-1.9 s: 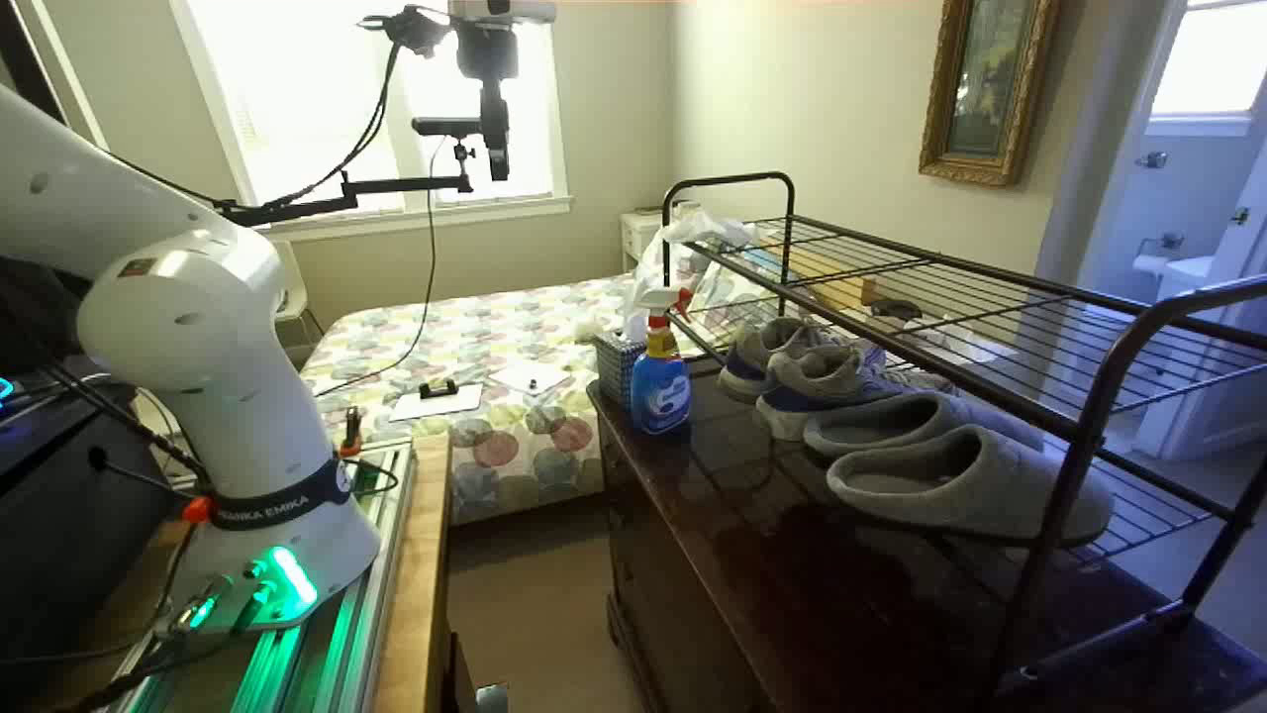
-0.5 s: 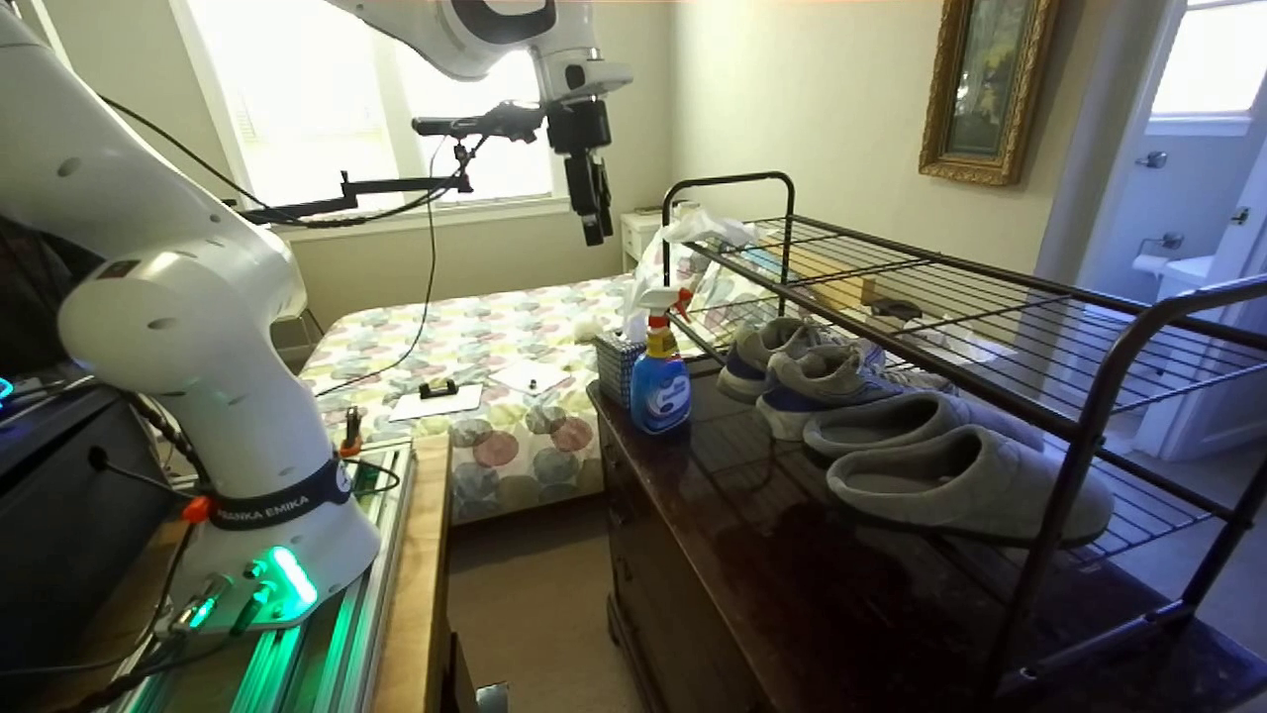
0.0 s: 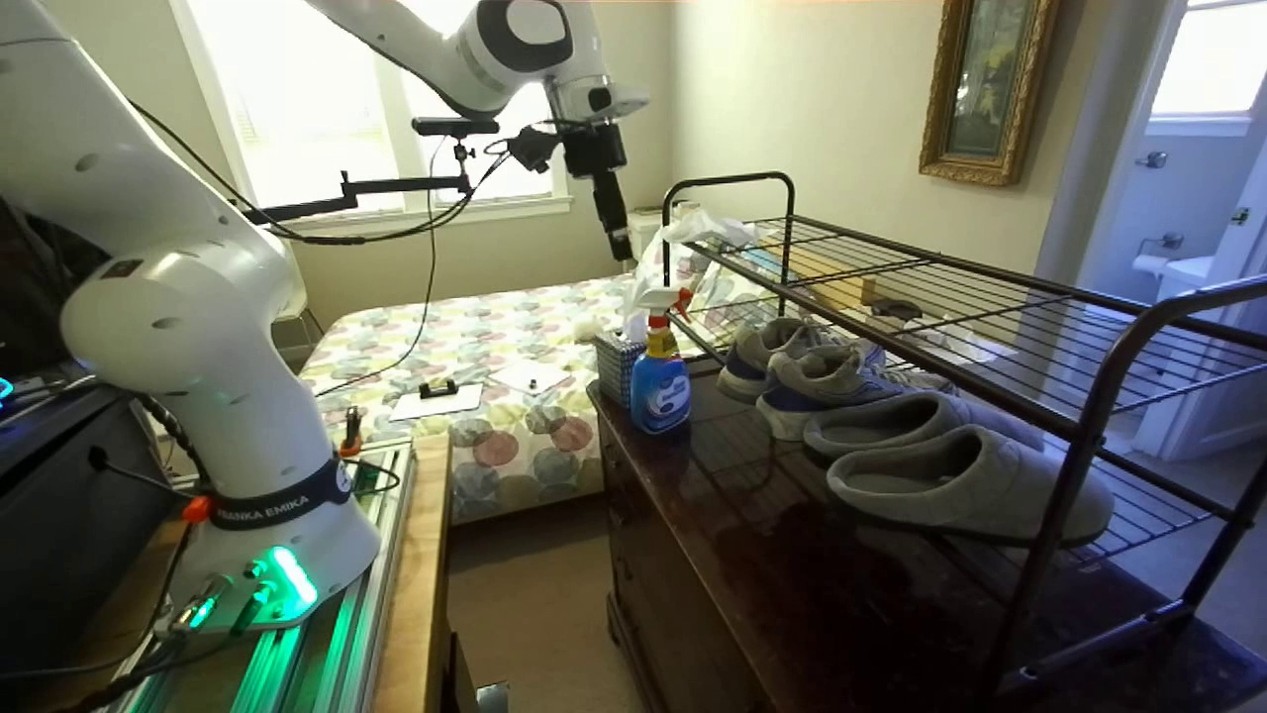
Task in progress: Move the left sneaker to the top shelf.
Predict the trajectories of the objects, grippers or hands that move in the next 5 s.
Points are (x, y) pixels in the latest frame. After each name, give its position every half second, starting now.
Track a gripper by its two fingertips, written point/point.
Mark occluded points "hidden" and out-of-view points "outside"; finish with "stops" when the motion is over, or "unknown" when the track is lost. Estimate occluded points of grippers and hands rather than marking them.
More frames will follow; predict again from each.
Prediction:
gripper: (628, 259)/(625, 258) (694, 295)/(680, 285) (703, 300)/(687, 290) (718, 303)/(699, 293) (730, 315)/(714, 297) (741, 310)/(722, 291) (745, 326)/(724, 304) (758, 325)/(737, 303) (753, 326)/(732, 304) (757, 335)/(737, 314) (757, 326)/(736, 302)

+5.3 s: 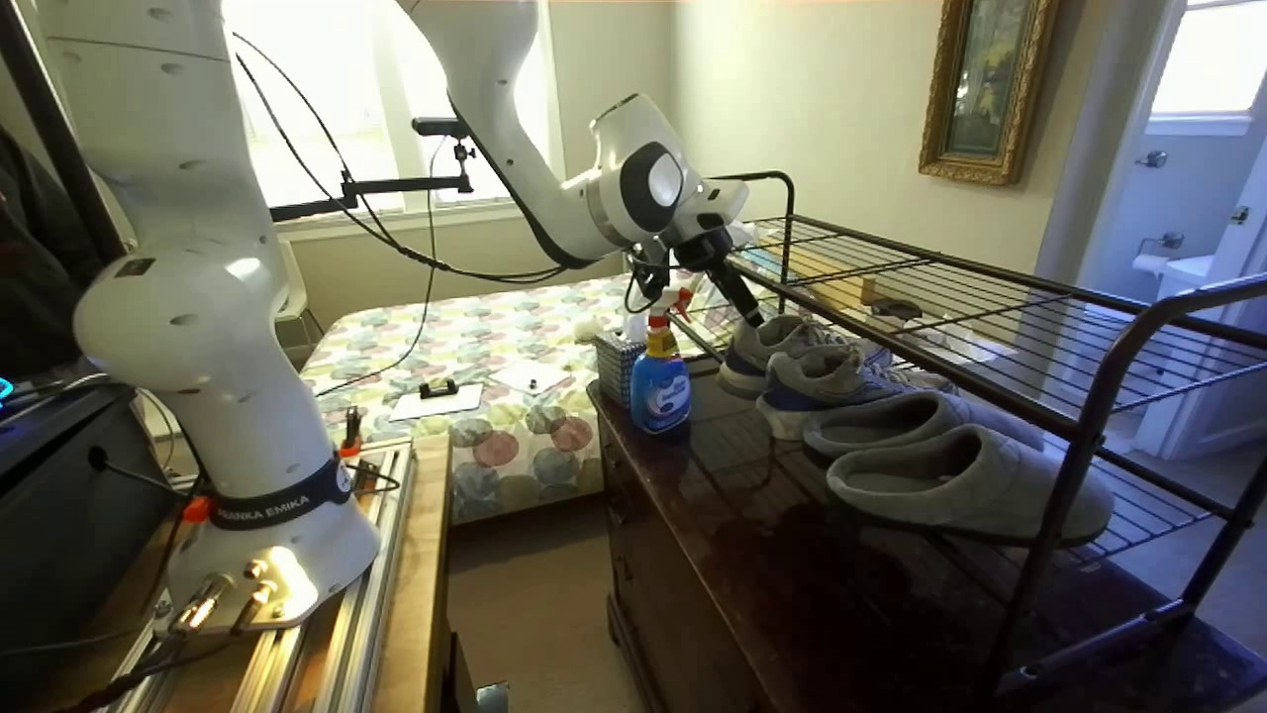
gray and blue sneaker: (784, 356) (781, 356) (775, 357) (756, 368) (749, 372) (728, 381) (652, 394) (588, 353) (580, 288) (588, 254) (620, 228)
gripper: (756, 324)/(735, 300) (752, 336)/(733, 310) (752, 341)/(734, 316) (739, 361)/(727, 343) (728, 357)/(725, 351) (715, 355)/(714, 351) (640, 369)/(641, 365) (584, 329)/(585, 326) (578, 220)/(581, 217) (578, 222)/(581, 220) (603, 202)/(606, 200)

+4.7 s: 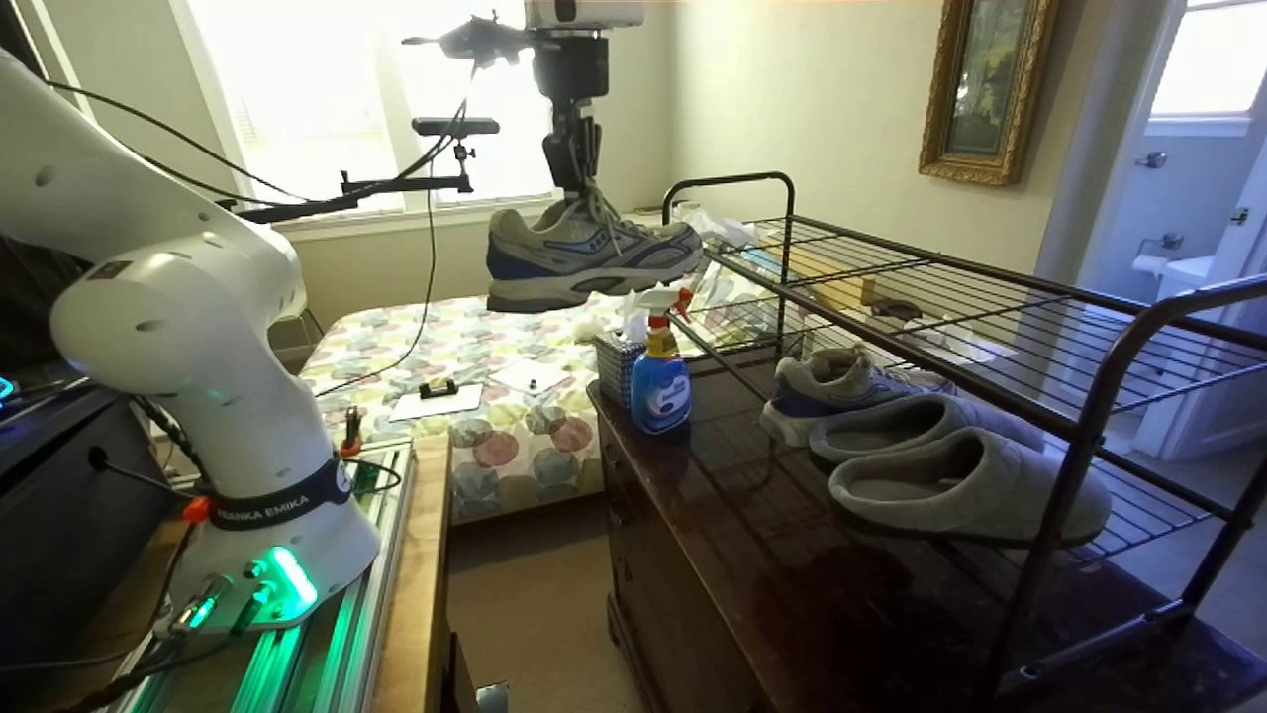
gray and blue sneaker: (588, 255) (647, 204) (680, 194) (694, 194) (709, 194) (735, 192) (761, 189) (782, 193) (788, 205) (791, 214) (805, 223)
gripper: (580, 223)/(583, 220) (639, 173)/(641, 171) (685, 155)/(685, 154) (689, 161)/(689, 160) (711, 167)/(711, 166) (738, 158)/(738, 157) (761, 165)/(761, 164) (780, 166)/(781, 164) (788, 178)/(790, 176) (786, 191)/(789, 190) (801, 197)/(803, 196)

